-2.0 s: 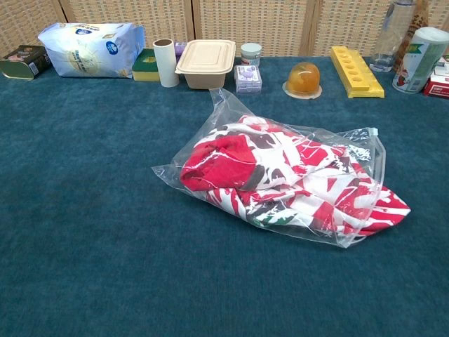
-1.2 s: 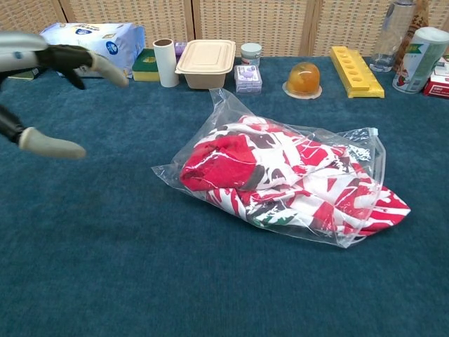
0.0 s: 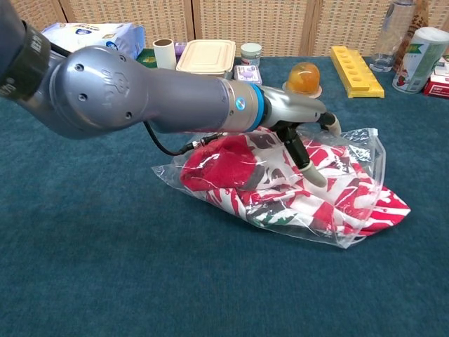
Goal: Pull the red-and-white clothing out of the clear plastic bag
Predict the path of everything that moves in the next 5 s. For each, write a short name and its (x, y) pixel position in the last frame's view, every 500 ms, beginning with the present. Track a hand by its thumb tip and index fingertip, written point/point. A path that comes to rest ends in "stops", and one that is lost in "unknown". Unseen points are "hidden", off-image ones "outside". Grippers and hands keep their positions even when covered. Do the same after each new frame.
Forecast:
clear plastic bag: (278, 173) (272, 177) (263, 175) (265, 147) (263, 76) (293, 102) (310, 116) (316, 120) (318, 122) (323, 126) (317, 128)
red-and-white clothing: (289, 178) (288, 182) (280, 180) (279, 144) (277, 71) (311, 96) (328, 113) (332, 117) (332, 120) (335, 124) (329, 127)
left robot hand: (325, 184)/(337, 136) (326, 187)/(331, 147) (316, 164)/(320, 145) (309, 114)/(312, 94) (292, 25)/(299, 5) (319, 65)/(329, 45) (340, 82)/(350, 62) (346, 86)/(356, 66) (346, 89)/(356, 69) (352, 93)/(362, 73) (346, 98)/(356, 72)
right robot hand: outside outside outside outside outside outside outside (448, 95)/(415, 36) (446, 92)/(419, 47) (435, 79)/(415, 67) (433, 84)/(417, 73)

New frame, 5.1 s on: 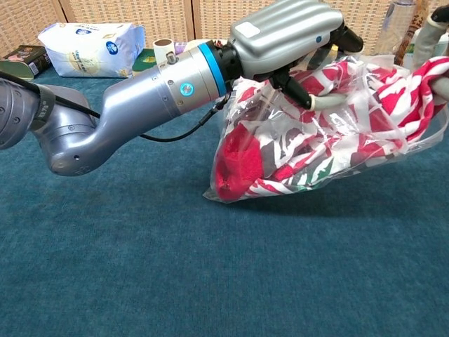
clear plastic bag: (316, 128) (316, 136) (326, 149) (328, 151) (330, 152) (331, 150) (313, 145) (241, 139) (158, 149) (119, 158) (100, 168)
red-and-white clothing: (328, 127) (325, 138) (331, 150) (334, 152) (337, 153) (338, 153) (332, 150) (331, 135) (358, 144) (377, 163) (380, 177)
left robot hand: (345, 99)/(355, 72) (290, 114)/(318, 70) (213, 119)/(258, 67) (221, 126)/(248, 88) (250, 132)/(262, 105) (253, 126)/(256, 112) (225, 122)/(227, 109) (144, 106)/(146, 94) (65, 104)/(68, 91) (24, 110)/(31, 75) (15, 114)/(27, 46)
right robot hand: (433, 85)/(417, 74) (428, 104)/(413, 93) (428, 123)/(414, 112) (434, 128)/(419, 116) (436, 129)/(424, 117) (440, 129)/(428, 117) (442, 126)/(429, 114) (448, 117)/(438, 103) outside outside outside

